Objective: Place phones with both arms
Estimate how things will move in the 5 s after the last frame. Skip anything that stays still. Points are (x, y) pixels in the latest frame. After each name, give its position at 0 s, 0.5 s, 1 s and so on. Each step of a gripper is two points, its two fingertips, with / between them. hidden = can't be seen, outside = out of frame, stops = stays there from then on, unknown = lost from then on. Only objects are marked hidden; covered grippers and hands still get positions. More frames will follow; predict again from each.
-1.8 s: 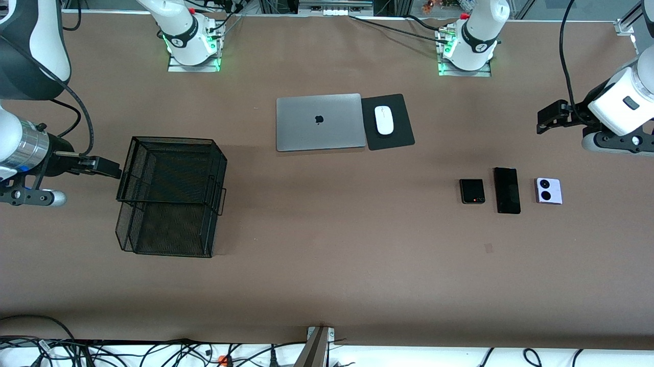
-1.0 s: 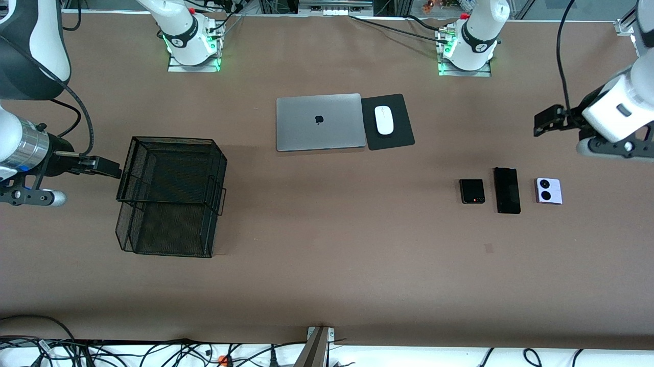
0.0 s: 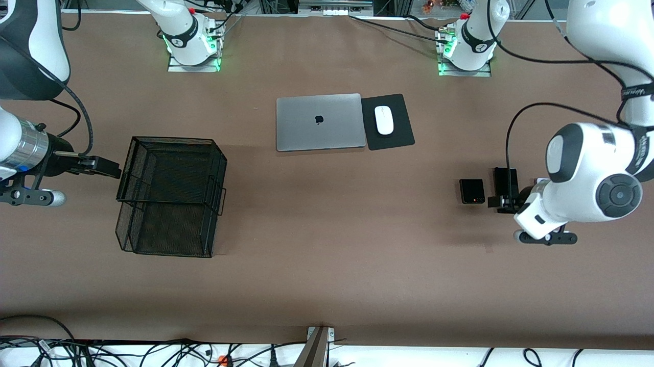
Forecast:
small square black folding phone: (472, 191) (472, 191) (472, 191) (472, 191) (472, 191) (472, 191) (472, 191) (472, 191) (469, 195) (463, 203) hidden
robot's left gripper: (491, 204)/(524, 205) (479, 219)/(509, 219) (467, 206)/(495, 208) (458, 193)/(484, 196) (457, 190)/(483, 192) (458, 189)/(484, 191) (458, 190)/(483, 192) (461, 191)/(482, 193) (467, 194)/(489, 195) (448, 202)/(471, 202) (381, 191)/(403, 189)

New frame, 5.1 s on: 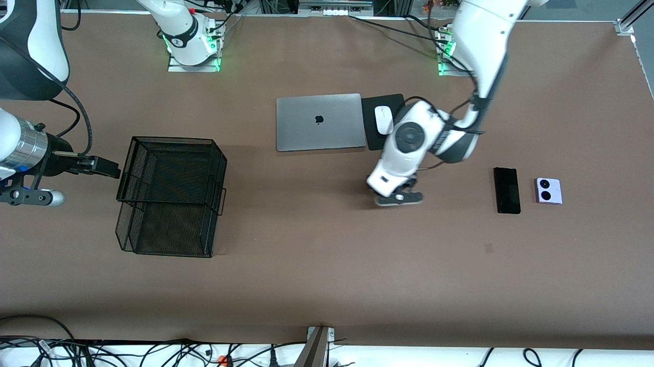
small square black folding phone: hidden (341, 192) (333, 198) (325, 204) stops
robot's left gripper: (374, 190)/(396, 189) (331, 194)/(353, 192) (312, 203)/(334, 202) (310, 205)/(336, 202) (329, 205)/(356, 201) (386, 198)/(415, 198) (446, 187)/(477, 191) (490, 190)/(521, 195) (504, 190)/(533, 194) (502, 190)/(529, 192) (494, 193)/(521, 194)
robot's right gripper: (80, 171)/(117, 175) (80, 171)/(117, 175) (80, 171)/(117, 175) (80, 171)/(117, 175) (73, 170)/(110, 175) (108, 170)/(146, 172) (232, 197)/(265, 199) (288, 202)/(317, 200) (306, 208)/(333, 204) (309, 207)/(335, 203) (311, 205)/(337, 201)

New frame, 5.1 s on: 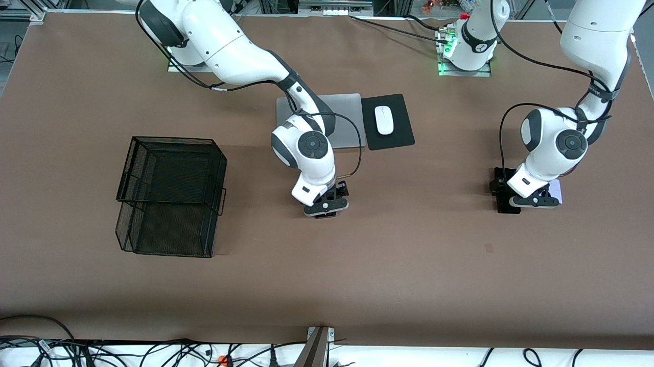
small square black folding phone: (324, 205) (324, 205) (324, 205) (271, 207) (180, 188) (138, 167) (141, 165) (147, 169) stops
long black smartphone: (507, 191) (507, 191) (507, 191) (507, 191) (505, 191) (498, 193) (465, 194) (404, 192) (354, 190) (332, 187) (328, 190)
robot's left gripper: (494, 193)/(520, 195) (493, 194)/(519, 195) (491, 195)/(516, 196) (493, 196)/(516, 197) (495, 195)/(516, 196) (490, 195)/(511, 196) (459, 203)/(481, 201) (394, 199)/(416, 193) (342, 195)/(365, 192) (320, 189)/(342, 188) (317, 193)/(338, 193)
robot's right gripper: (312, 205)/(338, 200) (310, 206)/(336, 201) (312, 206)/(334, 203) (272, 216)/(297, 217) (142, 186)/(174, 192) (126, 156)/(153, 162) (133, 159)/(157, 165) (137, 165)/(160, 172) (139, 167)/(162, 174) (131, 171)/(160, 179) (116, 166)/(147, 174)

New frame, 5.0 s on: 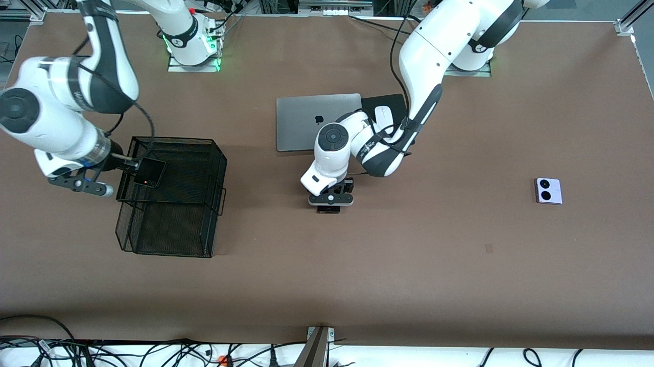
robot's left gripper: (317, 193)/(339, 193) (313, 197)/(337, 197) (317, 204)/(344, 203) (365, 204)/(394, 204) (448, 198)/(478, 204) (517, 198)/(548, 208) (538, 197)/(567, 205) (547, 194)/(575, 199) (540, 194)/(567, 197) stops
robot's right gripper: (116, 166)/(147, 175) (85, 169)/(118, 175) (78, 169)/(112, 172) (155, 187)/(188, 188) (256, 201)/(287, 207) (302, 202)/(329, 208) (310, 199)/(336, 202) (313, 196)/(339, 198) stops

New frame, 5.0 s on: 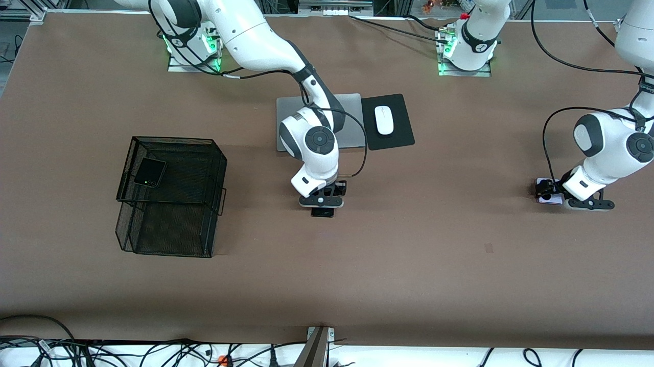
long black smartphone: (324, 194) (299, 201) (198, 190) (175, 160) (182, 163) (184, 169) (185, 173) (185, 173) (185, 173) (185, 173) hidden
lilac folding phone: (549, 191) (549, 191) (551, 191) (551, 191) (542, 196) (470, 201) (394, 199) hidden hidden hidden hidden
robot's left gripper: (538, 196)/(564, 197) (536, 197)/(562, 198) (538, 197)/(561, 199) (538, 198)/(560, 199) (527, 204)/(551, 203) (458, 208)/(483, 208) (379, 205)/(403, 203) (339, 206)/(362, 206) (323, 216)/(347, 215) (325, 221)/(349, 219) (336, 221)/(363, 216)
robot's right gripper: (313, 196)/(334, 197) (284, 201)/(307, 203) (189, 190)/(218, 192) (163, 164)/(189, 167) (170, 166)/(194, 170) (172, 173)/(195, 176) (173, 175)/(196, 179) (170, 177)/(199, 182) (166, 182)/(197, 186) (155, 182)/(186, 187) (159, 184)/(190, 188)

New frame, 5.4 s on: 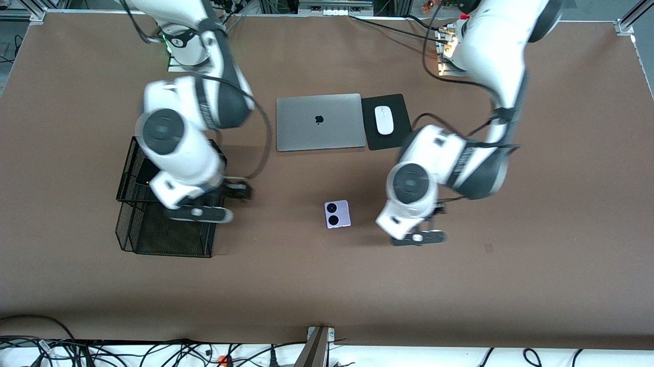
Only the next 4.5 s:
lilac folding phone: (337, 214) (337, 214) (337, 214) (337, 214) (337, 214) (337, 214) (337, 215) (310, 222) (227, 230) (167, 229)
robot's left gripper: (399, 215)/(431, 212) (489, 197)/(530, 198) (536, 164)/(578, 167) (520, 139)/(562, 144) (537, 128)/(581, 132) (565, 128)/(610, 130) (552, 128)/(598, 131) (547, 127)/(591, 130) (561, 128)/(605, 129) (576, 131)/(620, 130)
robot's right gripper: (208, 197)/(242, 200) (288, 218)/(317, 221) (317, 220)/(344, 219) (324, 216)/(351, 212) (326, 219)/(352, 214) (325, 220)/(351, 214) (327, 221)/(350, 216) (307, 227)/(332, 223) (192, 241)/(222, 238) (151, 230)/(178, 232)

